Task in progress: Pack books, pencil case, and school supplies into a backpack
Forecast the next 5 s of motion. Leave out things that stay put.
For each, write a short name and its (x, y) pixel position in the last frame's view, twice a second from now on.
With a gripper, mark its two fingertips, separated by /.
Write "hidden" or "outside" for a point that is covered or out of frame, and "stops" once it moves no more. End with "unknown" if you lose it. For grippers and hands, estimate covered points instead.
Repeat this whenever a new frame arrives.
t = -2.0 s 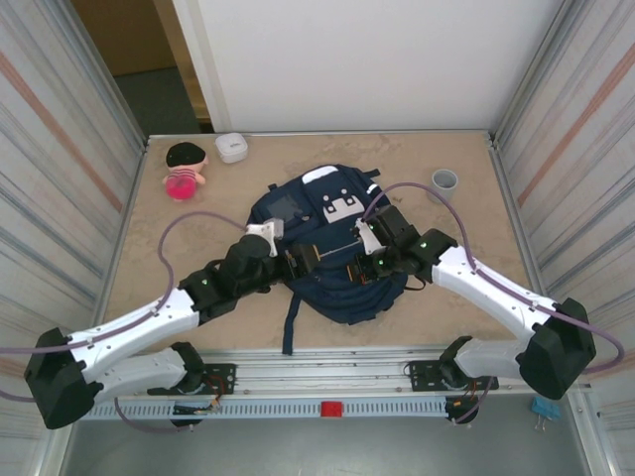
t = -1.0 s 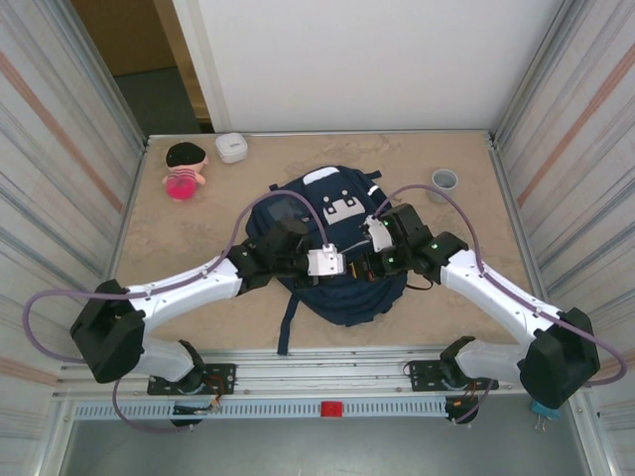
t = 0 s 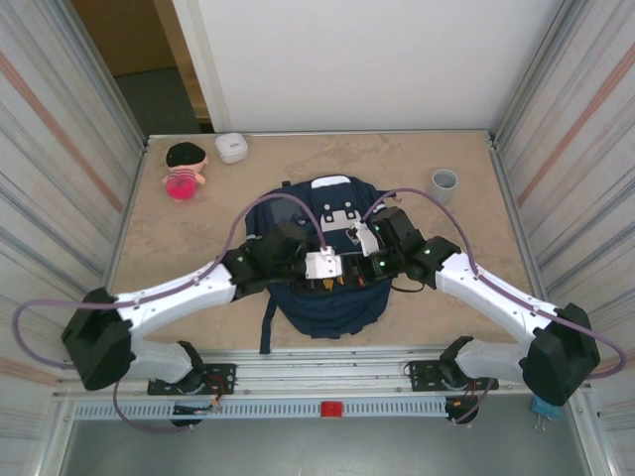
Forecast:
navy blue backpack: (321, 254) (321, 252) (320, 254) (319, 255) (313, 255) (312, 255) (311, 256) stops
robot's left gripper: (328, 253)/(331, 276) (309, 258)/(309, 267) (319, 254)/(323, 286) (328, 266)/(328, 273) (306, 263)/(306, 270) (328, 254)/(332, 281) (330, 266)/(330, 268) (317, 257)/(323, 283) (334, 267)/(335, 275) (327, 269)/(327, 270) (325, 270)/(325, 271)
robot's right gripper: (338, 276)/(339, 276) (348, 271)/(349, 270) (340, 275)/(341, 275) (341, 276)/(342, 276) (345, 274)/(345, 274) (342, 275)/(343, 275) (354, 270)/(355, 270) (347, 278)/(347, 278) (347, 278)/(348, 277) (355, 260)/(355, 260) (350, 257)/(350, 257)

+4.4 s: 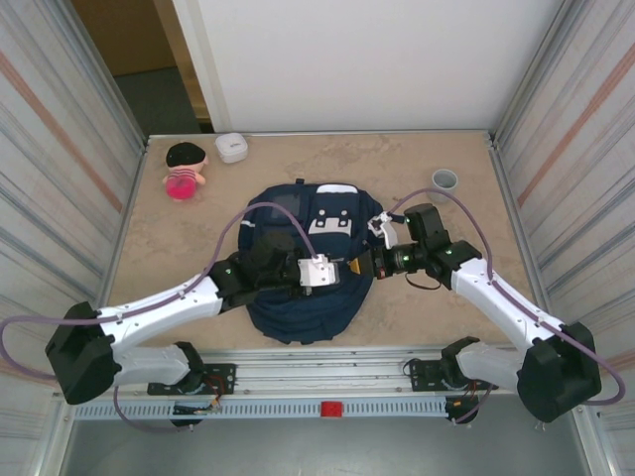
navy blue backpack: (308, 260) (307, 259) (307, 258) (307, 256) (307, 255) (308, 236) (311, 230) (314, 233) (318, 235) stops
robot's left gripper: (329, 267)/(329, 269) (325, 270)/(326, 271) (308, 235)/(324, 260) (246, 235)/(269, 239) (257, 262)/(262, 261) (262, 238)/(265, 238) (233, 216)/(259, 211) (251, 229)/(263, 226) (253, 236)/(273, 231) (186, 202)/(228, 203) (181, 243)/(219, 245)
robot's right gripper: (354, 264)/(355, 264) (352, 257)/(352, 257) (351, 235)/(370, 235) (340, 265)/(358, 268) (341, 275)/(346, 276) (348, 241)/(350, 242) (350, 213)/(369, 220) (351, 232)/(361, 236) (360, 241)/(377, 246) (419, 180)/(455, 185) (434, 228)/(466, 236)

